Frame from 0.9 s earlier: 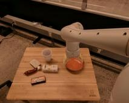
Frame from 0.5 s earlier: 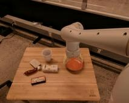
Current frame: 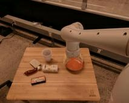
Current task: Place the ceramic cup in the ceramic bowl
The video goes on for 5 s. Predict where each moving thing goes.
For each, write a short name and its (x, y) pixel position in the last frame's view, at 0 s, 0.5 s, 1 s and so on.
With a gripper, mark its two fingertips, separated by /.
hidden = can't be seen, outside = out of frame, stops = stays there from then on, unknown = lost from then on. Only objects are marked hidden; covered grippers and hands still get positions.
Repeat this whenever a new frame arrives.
robot's right gripper: (65, 65)/(81, 62) (65, 65)/(81, 62) (65, 65)/(81, 62) (65, 65)/(81, 62) (56, 60)/(70, 57) (46, 55)/(60, 52) (43, 54)/(56, 52) (45, 55)/(57, 53) (45, 55)/(57, 53) (46, 57)/(56, 55) (49, 58)/(52, 57)

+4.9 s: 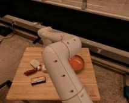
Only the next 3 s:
white cup: (47, 55) (51, 55) (61, 54) (70, 56) (73, 58) stops
robot's right gripper: (48, 58)/(53, 57) (54, 55)/(55, 55) (64, 55)/(65, 55) (74, 57)/(75, 58) (77, 59)/(78, 60) (73, 59)/(81, 63) (72, 58)/(83, 63)

